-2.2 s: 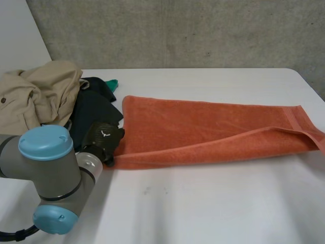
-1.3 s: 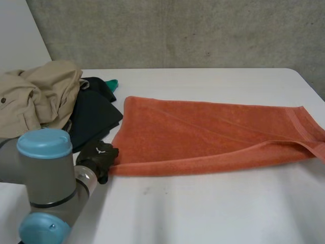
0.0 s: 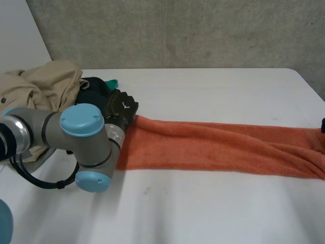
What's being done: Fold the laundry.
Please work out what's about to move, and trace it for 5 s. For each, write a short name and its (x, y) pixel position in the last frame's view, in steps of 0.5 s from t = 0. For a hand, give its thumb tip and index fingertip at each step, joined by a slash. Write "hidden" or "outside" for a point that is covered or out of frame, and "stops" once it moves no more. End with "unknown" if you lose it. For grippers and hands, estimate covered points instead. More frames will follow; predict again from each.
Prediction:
orange towel: (220, 147) (220, 146) (219, 145) (220, 147) (220, 146) (220, 142) (221, 138) (222, 142) (233, 143) (236, 144) (214, 145)
left robot hand: (129, 121)/(136, 108) (129, 120)/(136, 106) (127, 112)/(133, 99) (127, 118)/(133, 104) (127, 116)/(134, 103) (126, 108)/(133, 95) (126, 110)/(133, 91) (120, 126)/(134, 84) (121, 135)/(135, 88) (116, 133)/(130, 84) (112, 121)/(125, 72)
right robot hand: (324, 154)/(322, 131) (323, 167)/(312, 146) outside (323, 163)/(313, 145) (319, 163)/(317, 152) outside (324, 124)/(319, 104) (324, 132)/(319, 110) outside (287, 123)/(273, 103) (202, 153)/(178, 129)

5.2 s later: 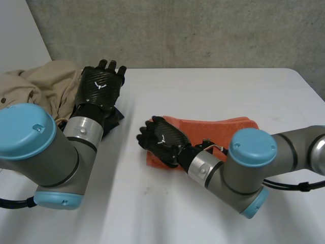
orange towel: (206, 145) (206, 145) (200, 143) (196, 142) (196, 142) (187, 143) (182, 143) (182, 144) (181, 144) (174, 144) (208, 133)
left robot hand: (111, 116)/(123, 67) (130, 127)/(142, 77) (135, 131)/(144, 80) (144, 128)/(152, 76) (146, 137)/(154, 86) (131, 132)/(135, 80) (142, 131)/(147, 82) (153, 155)/(159, 113) (147, 141)/(159, 95) stops
right robot hand: (168, 165)/(140, 139) (232, 160)/(218, 127) (225, 157)/(210, 132) (215, 134)/(202, 101) (210, 139)/(202, 112) (178, 153)/(165, 133) (188, 148)/(175, 115) (200, 157)/(192, 120) (213, 167)/(205, 131) (199, 171)/(192, 134) outside

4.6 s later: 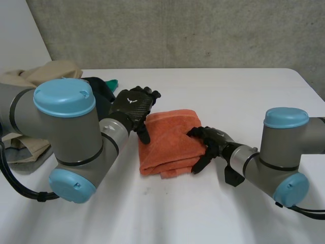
orange towel: (173, 143) (217, 130) (261, 117) (305, 104) (306, 107) stops
khaki shorts: (37, 107) (37, 107) (37, 107) (37, 107) (37, 107) (37, 107) (42, 100) (92, 89) (205, 138) (203, 144) (199, 144)
left robot hand: (146, 142)/(159, 95) (146, 141)/(158, 94) (145, 140)/(157, 93) (145, 139)/(156, 93) (161, 128)/(181, 73) (144, 103)/(158, 46) (38, 104)/(36, 69) (109, 62)/(112, 35) (184, 127)/(203, 72) (153, 155)/(167, 109) (154, 157)/(160, 135)
right robot hand: (194, 171)/(188, 134) outside outside outside outside (251, 125)/(233, 80) (236, 170)/(214, 127) (252, 157)/(237, 114) (271, 139)/(261, 95) (255, 145)/(238, 100) (255, 156)/(238, 112)

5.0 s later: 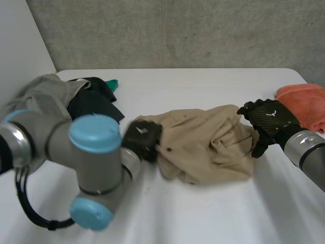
khaki shorts: (199, 144) (113, 69) (182, 142) (180, 143) (180, 143) (180, 143) (180, 140) (198, 118) (211, 128) (190, 118) (169, 108)
left robot hand: (154, 157)/(160, 135) (124, 10)/(124, 1) (242, 155)/(271, 100) (126, 87)/(132, 45) (108, 115)/(113, 78) (94, 138)/(96, 103) (89, 137)/(92, 101) (127, 154)/(135, 121) (149, 144)/(149, 127) (139, 135)/(143, 111) (130, 125)/(138, 96)
right robot hand: (255, 156)/(238, 112) (263, 139)/(252, 95) (296, 120)/(292, 75) (240, 127)/(216, 77) (200, 136)/(175, 87) (168, 146)/(145, 101) (170, 162)/(157, 133) (223, 91)/(207, 58) (246, 100)/(233, 69) (247, 103)/(235, 72) (248, 106)/(236, 76)

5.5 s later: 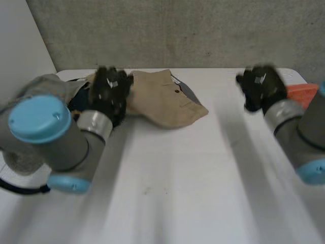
khaki shorts: (148, 98) (145, 98) (142, 98) (159, 70) (182, 36) (194, 30) (192, 67) (189, 105) (188, 128) (188, 143) (189, 158)
left robot hand: (121, 116)/(132, 80) (121, 92)/(129, 64) (120, 68)/(126, 48) outside outside outside outside (117, 156)/(127, 131) (116, 165)/(128, 140) (114, 180)/(130, 155) (112, 196)/(131, 170)
right robot hand: (248, 108)/(238, 79) (222, 121)/(215, 98) (196, 135)/(192, 116) outside outside outside outside (252, 151)/(240, 127) (258, 161)/(243, 137) (267, 178)/(247, 153) (276, 194)/(251, 169)

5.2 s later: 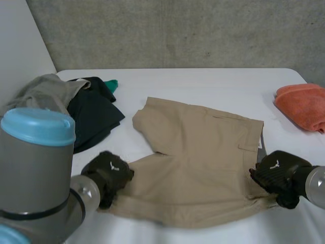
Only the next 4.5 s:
khaki shorts: (189, 164) (188, 164) (188, 164) (188, 165) (186, 165) (185, 165) (185, 166) (191, 161) (195, 146) (196, 133)
left robot hand: (111, 202)/(132, 176) (127, 164)/(140, 143) (141, 139)/(151, 122) (145, 129)/(156, 112) (135, 134)/(147, 113) (123, 175)/(139, 142) (123, 225)/(138, 193) (132, 193)/(146, 173) (144, 139)/(154, 125) (150, 110)/(156, 97)
right robot hand: (280, 201)/(253, 175) (273, 195)/(252, 171) (269, 193)/(250, 169) (267, 194)/(249, 170) (265, 191)/(248, 169) (263, 183)/(250, 164) (262, 181)/(252, 163) (267, 182)/(253, 163) (262, 148)/(251, 128) (253, 111)/(247, 90)

